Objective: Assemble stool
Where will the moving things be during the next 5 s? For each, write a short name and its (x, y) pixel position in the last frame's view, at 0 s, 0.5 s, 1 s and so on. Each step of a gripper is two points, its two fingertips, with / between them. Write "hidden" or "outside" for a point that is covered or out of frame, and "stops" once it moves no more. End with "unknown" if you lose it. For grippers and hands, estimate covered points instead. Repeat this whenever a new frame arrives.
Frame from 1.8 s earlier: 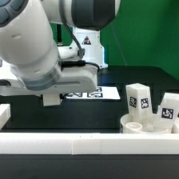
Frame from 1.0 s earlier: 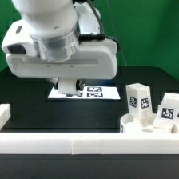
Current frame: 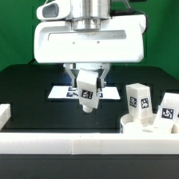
white tagged stool leg: (88, 90) (104, 91) (105, 91) (114, 90) (125, 89) (124, 93) (131, 98) (136, 101) (135, 105) (132, 107) (129, 110)
white tagged stool leg: (139, 104) (139, 104) (139, 104) (139, 104) (139, 104) (139, 104) (139, 104) (139, 104) (138, 104) (136, 104) (133, 104)
white tagged stool leg: (168, 113) (168, 113) (168, 113) (168, 113) (168, 113) (168, 113) (168, 113) (168, 113) (167, 113) (165, 113) (163, 113)
round white stool seat: (146, 128) (146, 128) (146, 128) (146, 128) (146, 128) (146, 128) (146, 128) (146, 128) (145, 128) (143, 129) (141, 129)
gripper: (79, 87)/(96, 87) (97, 85)/(115, 85) (98, 86)/(116, 85) (110, 82)/(129, 79) (115, 84)/(134, 82) (114, 88)/(133, 86) (124, 94)/(143, 91) (127, 95)/(145, 93) (126, 100)/(144, 97) (124, 103)/(142, 101) (121, 105)/(139, 103)

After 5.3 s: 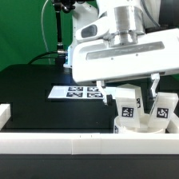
gripper: (114, 105)/(145, 102) (97, 91)/(135, 88) (95, 85)/(133, 81) (102, 87)/(139, 81) (107, 87)/(143, 79) (109, 90)/(143, 81) (119, 94)/(142, 83) (125, 98)/(136, 86) (129, 106)/(134, 92) (132, 103)/(135, 95) (132, 103)/(135, 95)

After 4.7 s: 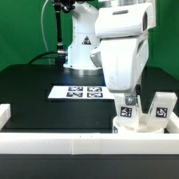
white tagged stool leg: (127, 111) (130, 110) (133, 109) (137, 107) (139, 109) (148, 111) (155, 112) (159, 113) stops
white tagged stool leg: (129, 104) (135, 103) (140, 102) (145, 100) (138, 102) (131, 106) (130, 107) stops
white tagged stool leg: (161, 112) (164, 113) (167, 114) (170, 114) (169, 111) (167, 108) (165, 106) stops
round white stool seat: (138, 129) (142, 128) (146, 128) (148, 127) stops
gripper: (132, 103)/(135, 95) (129, 103)/(135, 95) (129, 101)/(144, 96) (130, 99)/(149, 96) (129, 100)/(148, 99) (136, 99)/(152, 100) (148, 99)/(158, 102) (153, 98)/(161, 103) (151, 88)/(169, 95) (148, 91)/(175, 94) (147, 91)/outside

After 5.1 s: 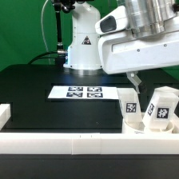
white tagged stool leg: (164, 106) (164, 106) (164, 106) (164, 106) (164, 106) (164, 106) (164, 106) (163, 105) (162, 105) (161, 105) (156, 104)
gripper: (146, 92)/outside (145, 93)/outside (147, 95)/(173, 86) (154, 99)/(164, 88) (154, 101)/(155, 90) (162, 103)/(155, 92) (159, 107)/(154, 97) (156, 105)/(154, 99) (153, 105)/(157, 99) (152, 105)/(164, 101) (156, 104)/(173, 102)

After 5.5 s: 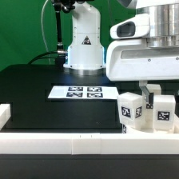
white tagged stool leg: (164, 115) (161, 114) (161, 113) (163, 113) (165, 112) (163, 111) (161, 111) stops
white tagged stool leg: (131, 113) (131, 113) (132, 113) (133, 113) (137, 113) (136, 113) (135, 114) stops
white tagged stool leg: (151, 104) (150, 104) (150, 104) (149, 104) (147, 103) (145, 103) (143, 104) stops
gripper: (155, 103)/(174, 103) (157, 102)/(175, 104) (159, 101)/(174, 104) (167, 100)/(176, 105) (175, 100)/(177, 105) (176, 96)/(177, 106) (177, 87)/outside (173, 87)/outside (170, 90)/outside (163, 90)/outside (162, 93)/outside

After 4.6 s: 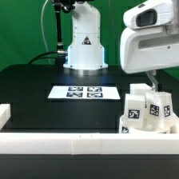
white tagged stool leg: (160, 111) (160, 111) (160, 111) (160, 111) (160, 111) (160, 111) (161, 111) (163, 111) (166, 112) (167, 112) (168, 112)
white tagged stool leg: (142, 104) (142, 104) (142, 104) (142, 104) (142, 104) (142, 104) (142, 104) (143, 104) (145, 104) stops
gripper: (162, 91)/outside (162, 94)/outside (161, 100)/(176, 90) (155, 106)/(174, 96) (156, 108)/(175, 98) (159, 106)/(171, 100) (159, 106)/(171, 101) (158, 105)/(175, 102) (156, 104)/(175, 104) (158, 103)/(174, 105) (161, 102)/(172, 106)

